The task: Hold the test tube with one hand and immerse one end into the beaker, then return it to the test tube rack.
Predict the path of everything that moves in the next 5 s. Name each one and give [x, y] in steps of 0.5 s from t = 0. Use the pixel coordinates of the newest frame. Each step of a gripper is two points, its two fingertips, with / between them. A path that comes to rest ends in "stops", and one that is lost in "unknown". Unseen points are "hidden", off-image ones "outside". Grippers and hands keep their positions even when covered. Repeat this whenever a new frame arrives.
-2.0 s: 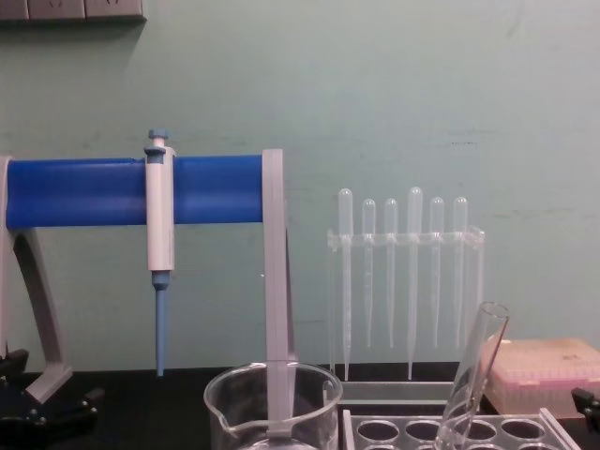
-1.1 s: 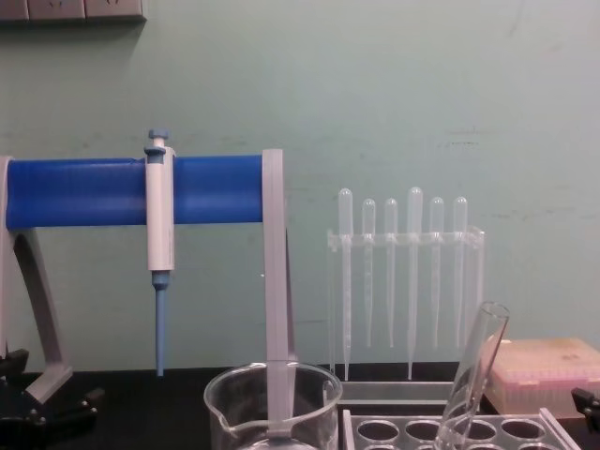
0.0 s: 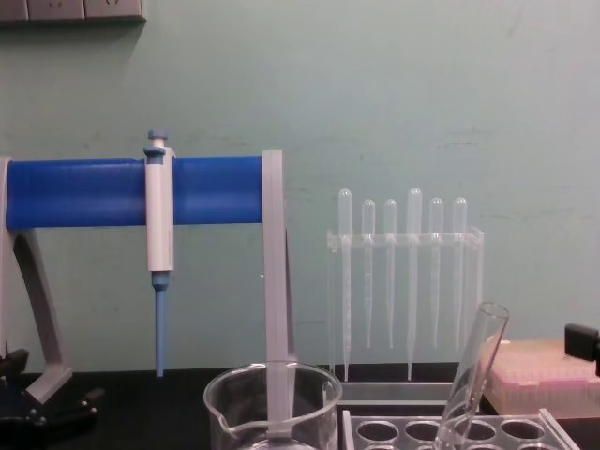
glass test tube: [466, 394] [466, 394] [466, 394] [466, 394] [466, 394] [466, 394] [465, 385] [464, 343] [462, 302] [461, 280] [460, 262]
robot's right gripper: [571, 344]/outside [536, 392]/[582, 346] [457, 376]/[507, 335] [441, 382]/[494, 340] [446, 375]/[488, 342] [462, 364]/[479, 351] [466, 362]/[478, 353] [469, 303]/[479, 294] [465, 235]/[474, 227] [463, 180]/[471, 175] [461, 177]/[468, 173]

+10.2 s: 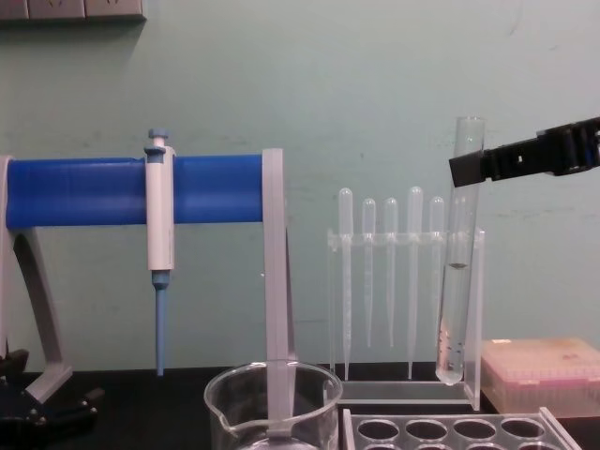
glass test tube: [459, 251] [459, 251] [459, 251] [459, 251] [459, 251] [406, 222] [323, 207] [290, 267] [284, 325] [281, 350] [277, 373]
robot's right gripper: [462, 175]/[469, 171] [462, 175]/[469, 171] [462, 175]/[469, 171] [462, 175]/[469, 171] [462, 175]/[469, 171] [409, 140]/[417, 137] [317, 116]/[326, 114] [285, 198]/[295, 193] [278, 263]/[287, 254] [269, 302]/[279, 292] [270, 317]/[280, 305]

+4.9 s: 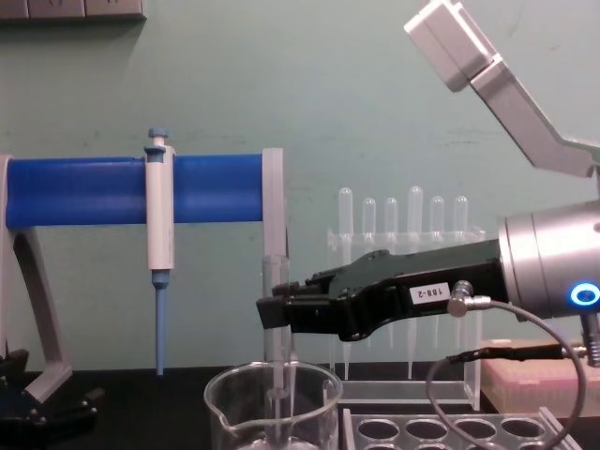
glass test tube: [277, 369] [277, 381] stops
robot's right gripper: [270, 313]/[280, 302] [270, 328]/[281, 317] stops

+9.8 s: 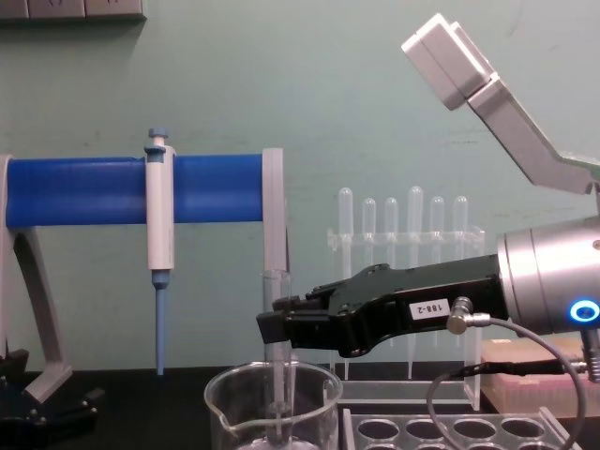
glass test tube: [277, 382] [277, 382] [277, 382] [277, 382] [276, 380] [277, 326] [296, 237] [361, 200] [426, 258] [442, 304] [440, 334]
robot's right gripper: [270, 327]/[280, 316] [270, 327]/[280, 316] [270, 327]/[280, 316] [270, 327]/[280, 316] [270, 327]/[280, 316] [265, 271]/[276, 261] [283, 156]/[294, 149] [368, 124]/[379, 116] [429, 190]/[440, 181] [442, 236]/[453, 227] [434, 265]/[446, 256]

